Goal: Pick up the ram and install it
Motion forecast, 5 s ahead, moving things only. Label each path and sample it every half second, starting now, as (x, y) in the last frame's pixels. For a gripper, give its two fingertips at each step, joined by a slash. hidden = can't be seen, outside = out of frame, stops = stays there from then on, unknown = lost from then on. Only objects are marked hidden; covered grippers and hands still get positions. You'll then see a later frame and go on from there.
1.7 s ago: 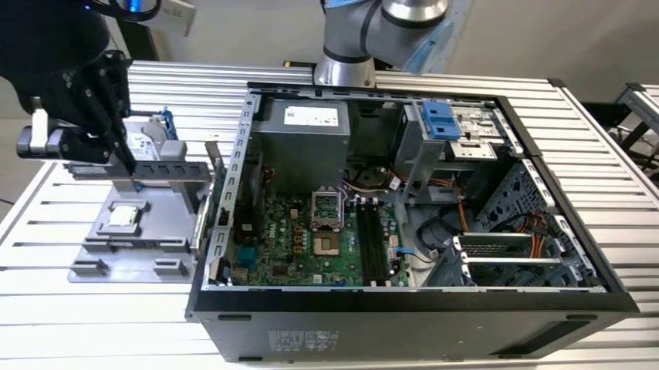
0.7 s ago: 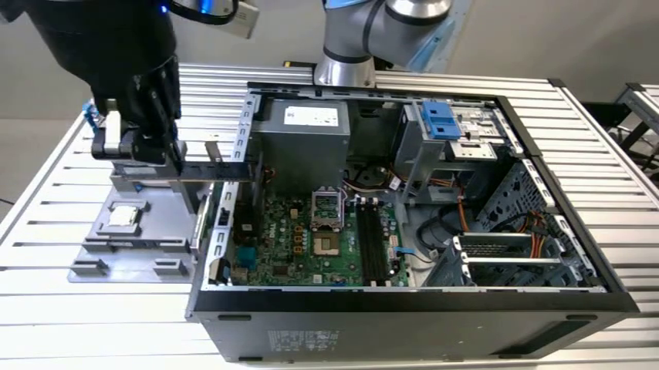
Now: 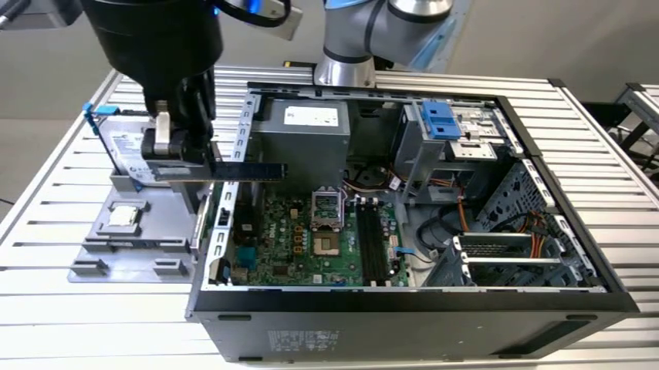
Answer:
RAM stick: (219, 172) (244, 172) (268, 173) (287, 173) (309, 173) (332, 173) (352, 173) (370, 173) (386, 173) (403, 173) (419, 173)
gripper: (207, 170)/(207, 170) (230, 171)/(230, 171) (253, 171)/(253, 171) (276, 171)/(276, 171) (298, 172)/(298, 172) (321, 172)/(321, 172) (340, 172)/(340, 172) (358, 173)/(358, 173) (375, 173)/(375, 173) (392, 173)/(392, 173) (406, 173)/(406, 173)

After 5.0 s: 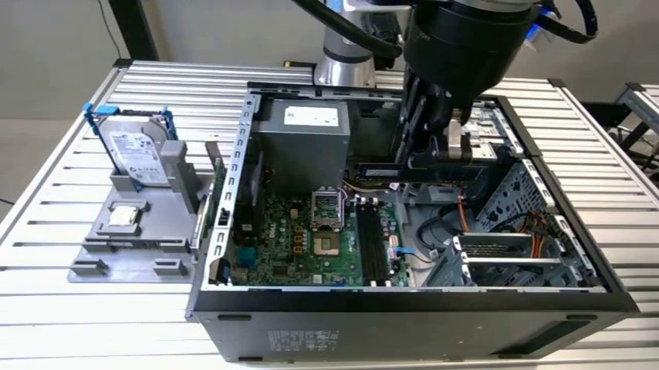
RAM stick: (419, 173) (418, 166) (416, 160) (414, 148) (410, 136) (406, 123) stops
gripper: (406, 173)/(406, 173) (408, 173)/(408, 173) (405, 162)/(405, 162) (401, 148)/(401, 148) (397, 135)/(397, 135) (394, 123)/(394, 123) stops

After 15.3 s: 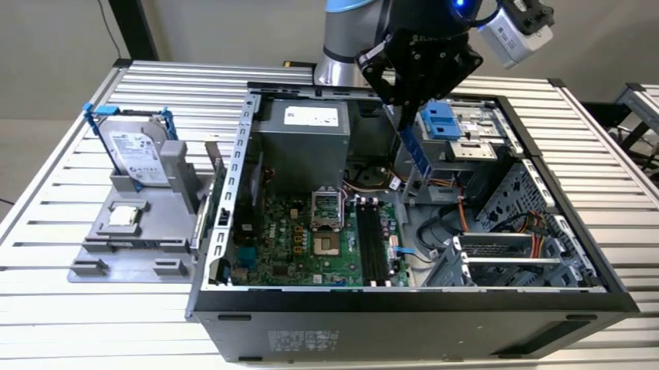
RAM stick: (408, 139) (407, 139) (406, 139) (405, 140) (408, 143) (412, 145) (415, 149) (417, 154) (417, 154) (417, 156) (417, 161)
gripper: (402, 127)/(402, 127) (402, 127)/(402, 127) (402, 128)/(402, 128) (402, 128)/(402, 128) (406, 128)/(406, 128) (412, 131)/(412, 131) (414, 139)/(414, 139) (416, 143)/(416, 143) stops

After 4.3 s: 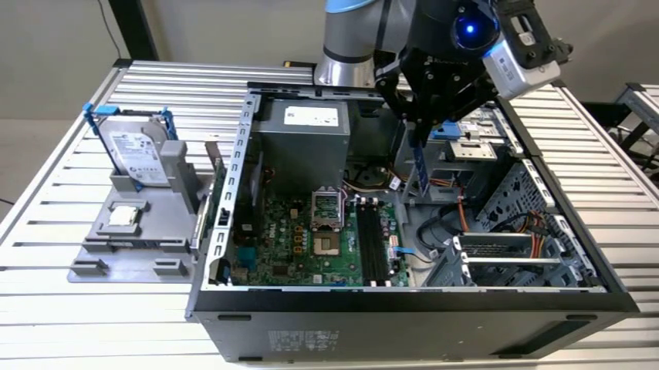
RAM stick: (417, 154) (417, 159) (416, 164) (416, 169) (415, 174) (413, 180) (412, 185) (409, 191) (407, 196) (405, 201) (404, 203)
gripper: (416, 143)/(416, 143) (415, 146)/(415, 146) (414, 151)/(414, 151) (415, 156)/(415, 156) (414, 161)/(414, 161) (411, 166)/(411, 166) (409, 171)/(409, 171) (407, 175)/(407, 175) (405, 180)/(405, 180) (403, 184)/(403, 184) (403, 186)/(403, 186)

